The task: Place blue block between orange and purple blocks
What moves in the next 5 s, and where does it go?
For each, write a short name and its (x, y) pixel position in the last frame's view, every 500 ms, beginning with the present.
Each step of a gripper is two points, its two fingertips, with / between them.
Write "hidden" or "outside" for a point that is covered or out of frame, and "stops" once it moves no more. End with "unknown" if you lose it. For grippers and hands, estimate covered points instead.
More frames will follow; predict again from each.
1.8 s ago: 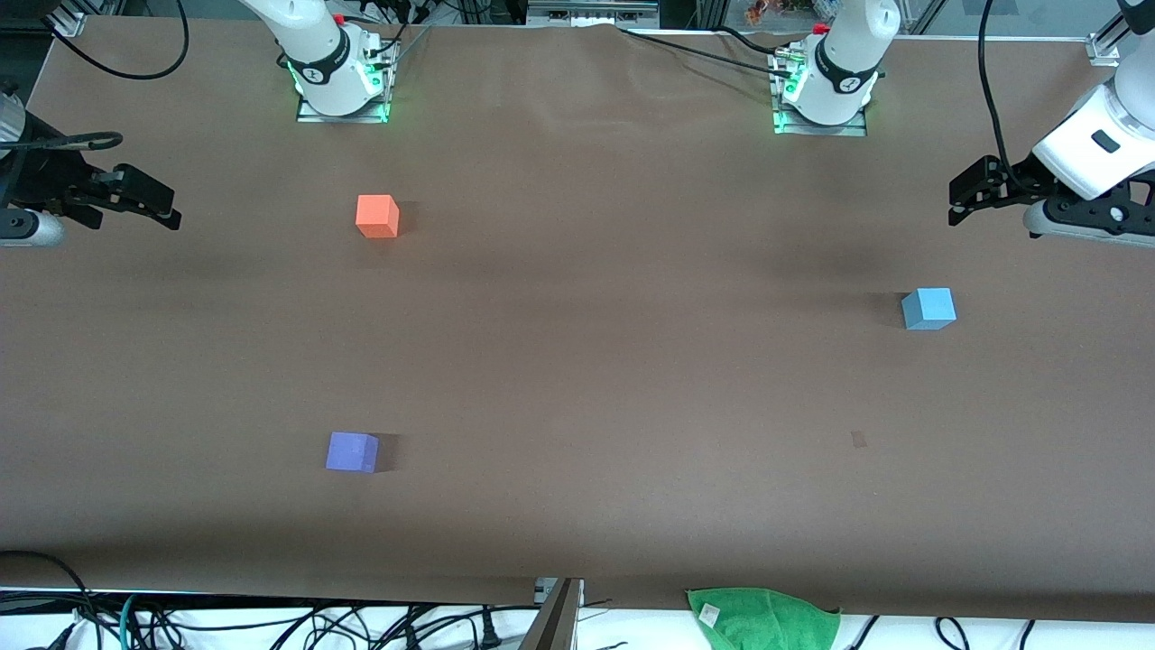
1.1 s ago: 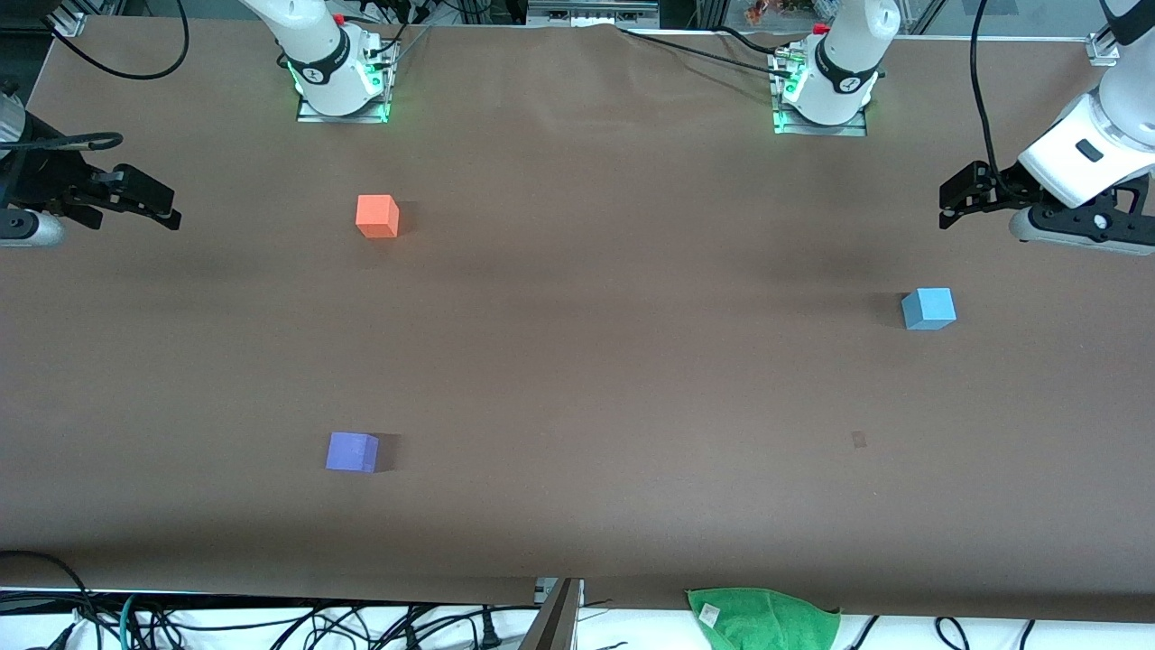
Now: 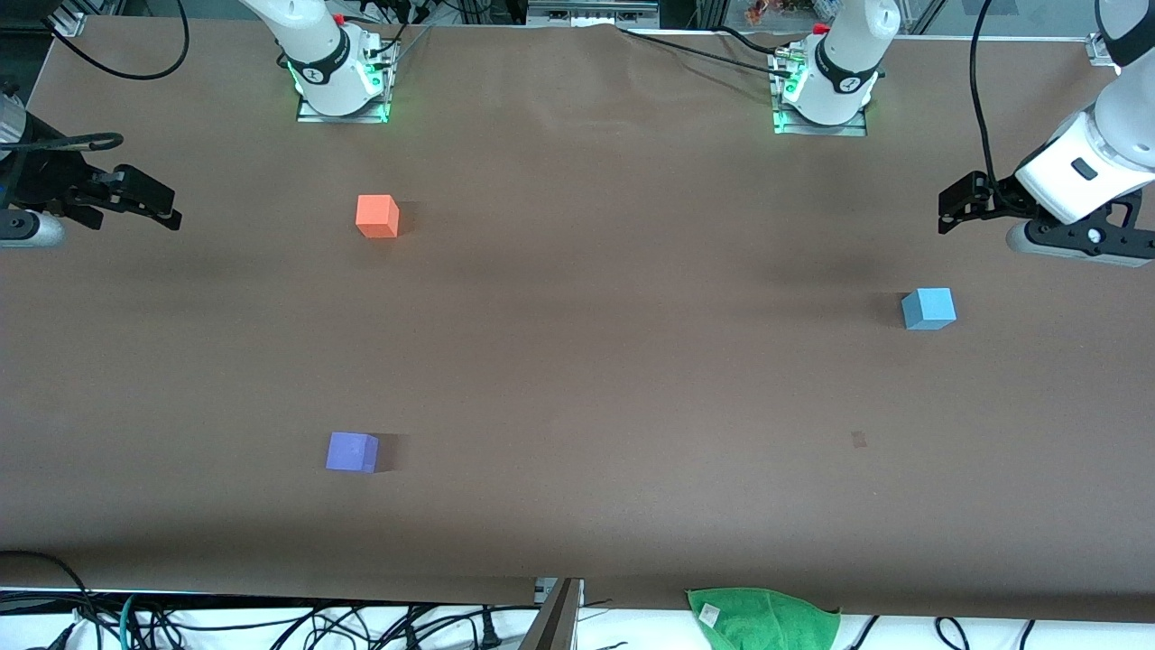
blue block: (928, 309) (928, 309) (928, 309) (928, 309) (928, 309) (927, 310) (926, 312) (896, 308) hidden hidden hidden
robot's left gripper: (942, 227)/(1014, 237) (966, 259)/(1029, 260) (956, 318)/(1010, 315) (920, 320)/(970, 320) (911, 313)/(959, 313) (910, 308)/(955, 307) (916, 315)/(945, 315) (896, 301)/(928, 306) (745, 294)/(777, 301) (592, 307)/(620, 311) (570, 319)/(604, 322)
robot's right gripper: (103, 222)/(175, 223) (104, 223)/(176, 223) (104, 223)/(176, 223) (105, 223)/(176, 223) (105, 223)/(176, 224) (105, 223)/(176, 224) (105, 224)/(176, 224) (105, 224)/(176, 224) (102, 227)/(174, 228) (99, 247)/(171, 248) (124, 279)/(192, 280)

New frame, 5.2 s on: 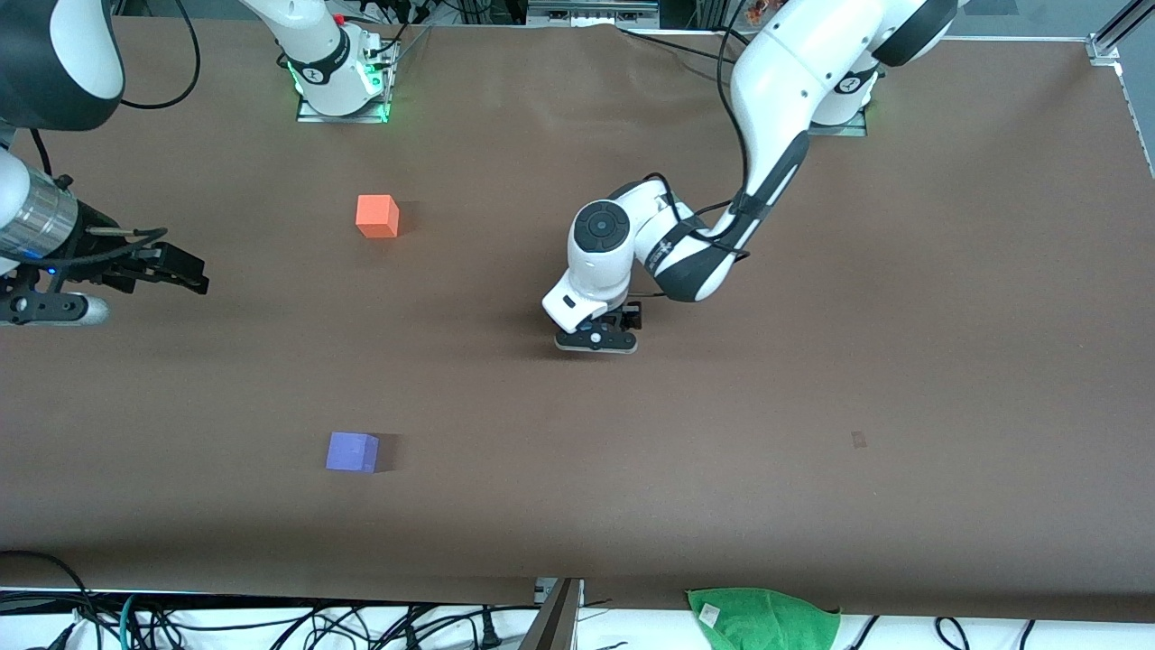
blue block: hidden (590, 320) (590, 320) (590, 320) hidden hidden hidden hidden hidden (367, 348) (369, 334)
robot's left gripper: (571, 326)/(618, 329) (640, 309)/(698, 299) (818, 311)/(884, 305) (941, 260)/(1016, 265) (948, 226)/(1022, 230) stops
robot's right gripper: (134, 285)/(201, 286) (204, 320)/(263, 319) (380, 343)/(437, 342) (532, 338)/(585, 336) (552, 328)/(602, 323) (560, 334)/(607, 329) (563, 338)/(601, 334) (553, 350)/(580, 348) (456, 373)/(485, 370) (348, 368)/(375, 362) (353, 350)/(379, 344)

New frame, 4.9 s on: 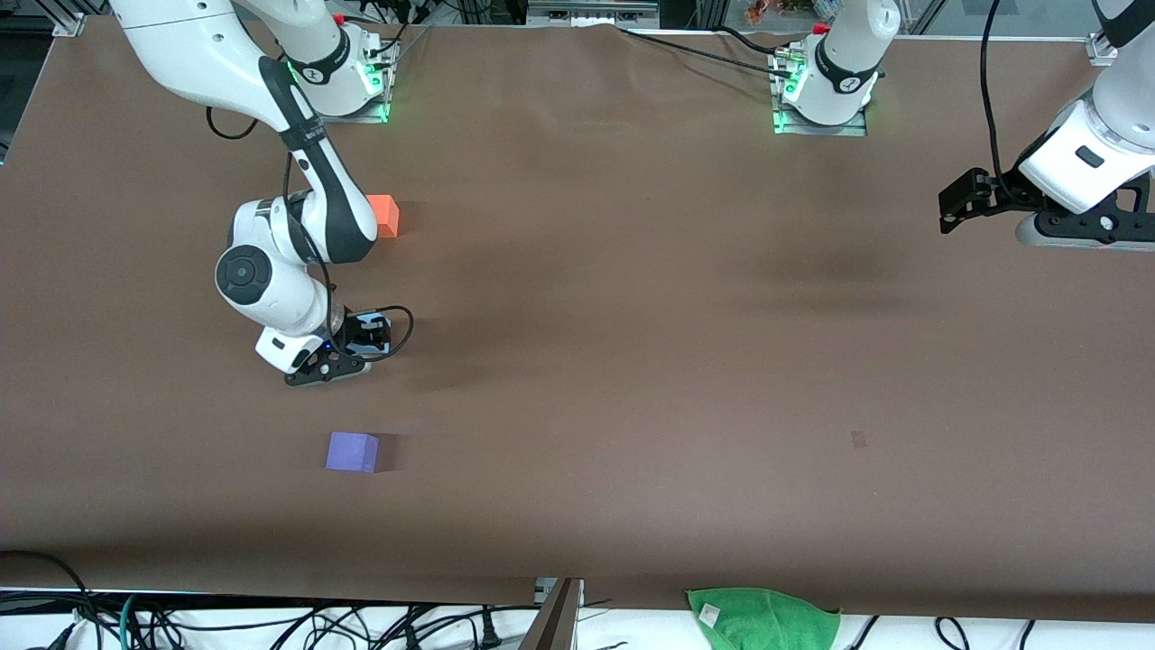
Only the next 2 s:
robot's right gripper: (353, 352)/(379, 346) (354, 349)/(380, 344) (352, 349)/(382, 343) (334, 355)/(382, 344) (278, 357)/(333, 346)

